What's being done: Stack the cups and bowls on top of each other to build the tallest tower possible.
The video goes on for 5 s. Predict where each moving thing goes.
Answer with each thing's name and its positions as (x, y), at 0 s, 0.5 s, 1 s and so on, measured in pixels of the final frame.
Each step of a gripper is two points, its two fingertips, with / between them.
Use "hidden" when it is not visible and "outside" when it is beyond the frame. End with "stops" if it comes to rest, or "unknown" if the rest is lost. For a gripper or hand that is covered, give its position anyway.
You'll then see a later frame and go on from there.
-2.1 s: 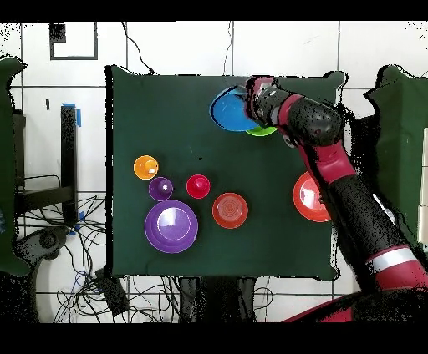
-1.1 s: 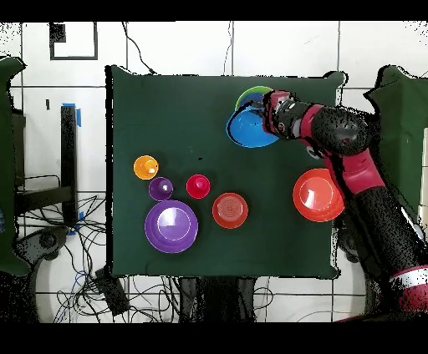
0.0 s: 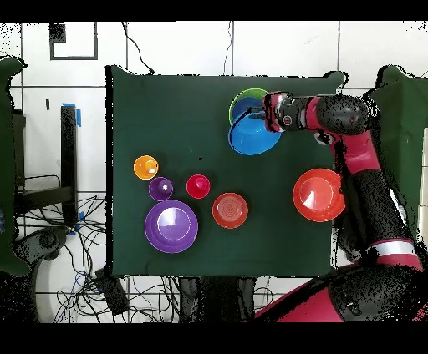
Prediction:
large light blue bowl: (254, 133) (277, 137) (296, 137) (305, 130) (304, 128) (298, 124) (290, 121) (284, 120) (277, 118) (273, 115) (272, 100)
green bowl: (253, 113) (243, 111) stops
small dark blue bowl: (249, 114) (241, 116) (239, 113) stops
robot gripper: (247, 112)/(249, 116) (269, 118)/(270, 122) (290, 116)/(291, 121) (298, 108)/(300, 113) (295, 106)/(297, 112) (290, 101)/(292, 106) (284, 96)/(286, 102) (278, 93)/(280, 99) (271, 90)/(273, 96) (265, 88)/(268, 93) (265, 71)/(267, 77)

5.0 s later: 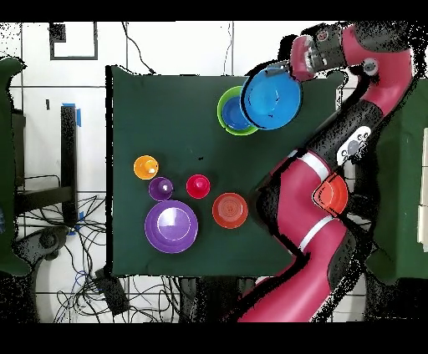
large light blue bowl: (272, 98) (280, 81) (284, 67) (287, 55) (286, 54) (283, 55) (281, 55) (278, 54) (274, 55) (267, 54) (263, 53)
robot gripper: (265, 69)/(267, 75) (276, 49)/(278, 55) (283, 34)/(284, 40) (288, 23)/(289, 28) (287, 22)/(288, 28) (283, 23)/(284, 30) (280, 24)/(281, 30) (278, 24)/(278, 30) (274, 25)/(275, 31) (267, 25)/(268, 31) (263, 23)/(264, 29)

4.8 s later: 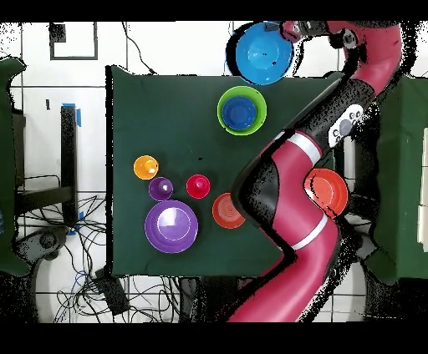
large light blue bowl: (264, 53) (262, 52) (263, 48) (265, 42) (266, 37) (268, 36) (271, 39) (273, 39) (264, 36) (240, 27) (216, 23)

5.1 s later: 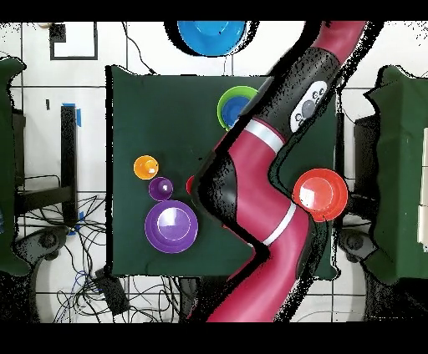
large light blue bowl: (211, 22) (211, 35) (217, 57) (226, 83) (231, 107) (229, 119) (227, 126) (236, 130) (256, 135) (270, 127) (266, 108)
robot gripper: outside outside outside (219, 59)/(221, 65) (221, 80)/(223, 85) (217, 94)/(220, 99) (214, 103)/(217, 108) (222, 106)/(225, 111) (243, 109)/(246, 114) (261, 100)/(263, 106) (266, 82)/(267, 88)

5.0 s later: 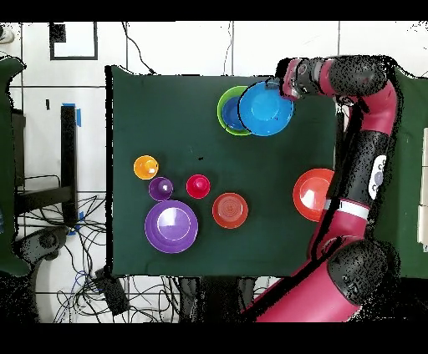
large light blue bowl: (266, 108) (259, 93) (254, 95) (249, 95) (247, 93) (241, 94) (232, 97) (228, 98) (228, 104) (229, 108) (232, 114)
robot gripper: (266, 82)/(267, 88) (262, 65)/(263, 71) (254, 67)/(256, 72) (247, 66)/(249, 72) (243, 63)/(245, 69) (238, 65)/(240, 71) (230, 70)/(232, 75) (225, 71)/(227, 77) (223, 76)/(225, 82) (224, 81)/(226, 87) (227, 88)/(229, 94)

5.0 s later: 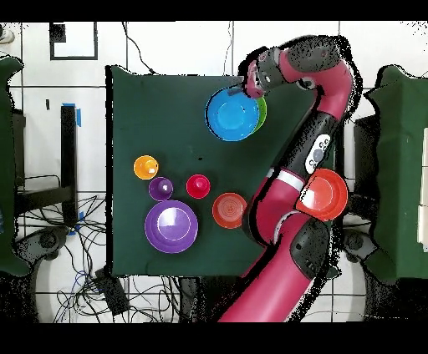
large light blue bowl: (232, 114) (233, 118) (233, 118) (233, 118) (234, 119) (236, 120) (239, 121) (242, 121) (243, 114) (245, 108) (238, 109)
robot gripper: (227, 88)/(229, 94) (231, 94)/(234, 100) (231, 94)/(233, 100) (231, 94)/(233, 100) (232, 96)/(234, 101) (235, 98)/(237, 103) (239, 99)/(241, 105) (240, 98)/(243, 104) (242, 90)/(244, 96) (242, 78)/(243, 85) (241, 53)/(236, 68)

